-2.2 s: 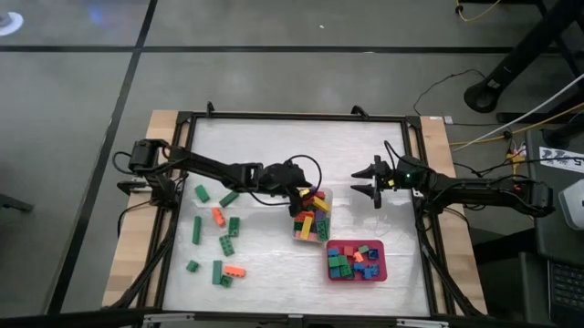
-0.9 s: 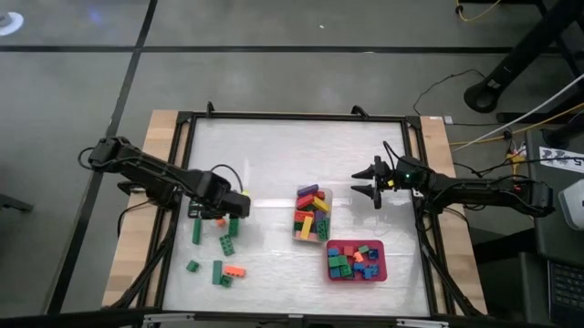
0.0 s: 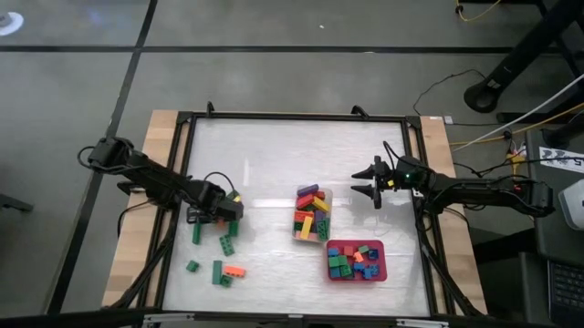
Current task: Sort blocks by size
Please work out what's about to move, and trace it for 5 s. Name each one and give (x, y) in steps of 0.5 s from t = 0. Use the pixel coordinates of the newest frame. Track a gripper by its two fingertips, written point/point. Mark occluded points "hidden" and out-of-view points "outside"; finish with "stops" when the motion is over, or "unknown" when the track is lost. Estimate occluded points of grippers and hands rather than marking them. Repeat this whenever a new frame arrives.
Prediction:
orange brick: (218, 216) hidden hidden (318, 183) (324, 197) (322, 198) (323, 197) (321, 202) (320, 208) stops
robot's left gripper: (217, 220)/(226, 219) (234, 212)/(238, 212) (294, 180)/(296, 181) (329, 192)/(330, 195) (328, 198)/(329, 203) (327, 195)/(329, 200) (327, 193)/(329, 198) (326, 192)/(329, 201) (319, 181)/(322, 190) (242, 189)/(251, 192) (229, 196)/(239, 195)

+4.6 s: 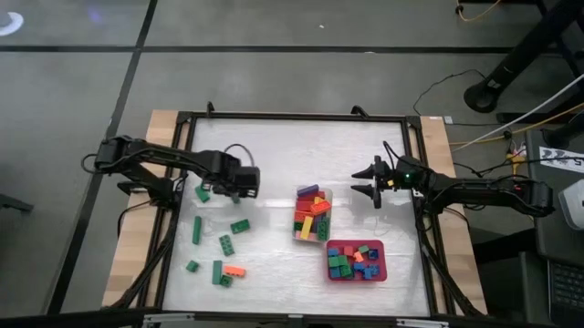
narrow green brick: (234, 194) (234, 194) hidden (235, 193) hidden hidden hidden (302, 194) (304, 197) (307, 200) (309, 202)
robot's left gripper: (232, 191)/(242, 192) (230, 196)/(240, 195) (226, 195)/(235, 195) (234, 193)/(238, 194) (251, 191)/(254, 191) (272, 183)/(275, 184) (293, 185)/(295, 186) (306, 200)/(308, 203) (306, 200)/(309, 205) (306, 198)/(309, 204) (271, 206)/(273, 212)
robot's right gripper: (351, 187)/(352, 177) (351, 186)/(352, 175) (354, 184)/(354, 173) (357, 181)/(358, 169) (361, 180)/(361, 169) stops

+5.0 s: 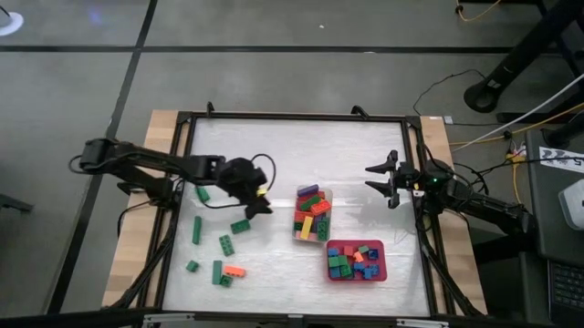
green studded brick: (240, 226) (240, 226) (240, 226) hidden hidden hidden hidden hidden (305, 231) stops
robot's left gripper: (271, 206)/(273, 212) (256, 214)/(257, 222) (237, 215)/(239, 225) (240, 217)/(242, 227) (242, 221)/(245, 231) (245, 223)/(246, 229) (284, 215)/(285, 222) (305, 219)/(305, 226) (309, 224)/(309, 233) (307, 220)/(307, 232) (248, 227)/(256, 233)

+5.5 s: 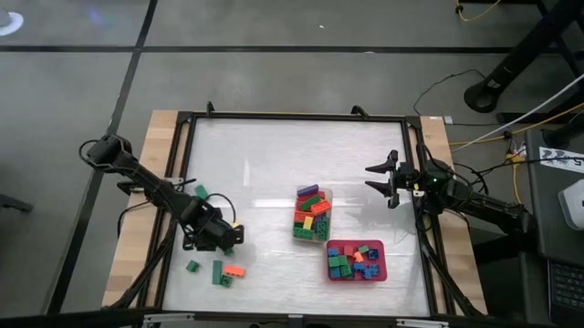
green studded brick: (226, 245) (226, 245) (226, 245) hidden hidden hidden (316, 179) (329, 188) (327, 192) stops
robot's left gripper: (218, 249)/(230, 248) (219, 247)/(231, 246) (221, 243)/(233, 241) (224, 244)/(234, 243) (250, 230)/(256, 231) (295, 192)/(298, 194) (320, 176)/(322, 180) (332, 189)/(333, 195) (330, 190)/(331, 197) stops

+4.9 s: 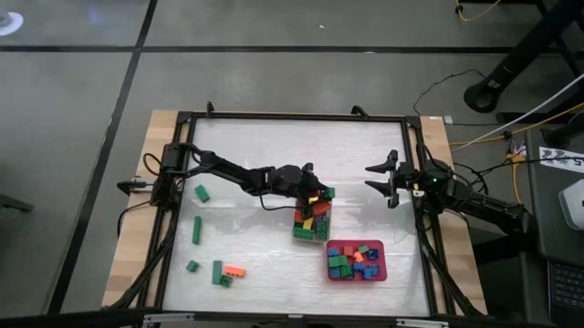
robot's left gripper: (331, 192)/(331, 199) (330, 190)/(330, 202) (332, 189)/(332, 200) (301, 185)/(303, 195) (212, 194)/(223, 196) (203, 199)/(214, 199) (201, 199)/(213, 199) (201, 195)/(212, 194) (200, 192)/(211, 188) (207, 193)/(218, 188) (204, 199)/(213, 192)

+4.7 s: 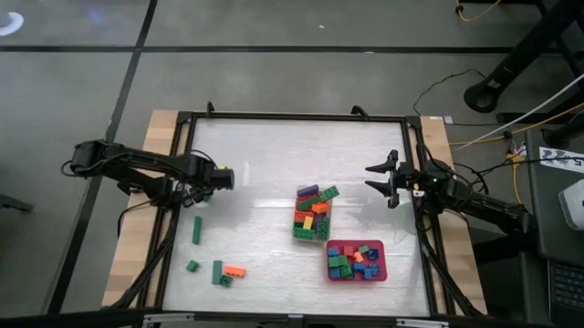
green brick: (203, 193) hidden hidden hidden hidden hidden hidden hidden (302, 215) stops
robot's left gripper: (208, 195)/(217, 189) (198, 200)/(207, 193) (197, 196)/(206, 189) (199, 194)/(209, 188) (206, 193)/(212, 190) (266, 192)/(271, 191) (298, 199)/(302, 202) (303, 211)/(306, 214) (305, 209)/(308, 213) (311, 210)/(314, 217) (311, 208)/(315, 217)

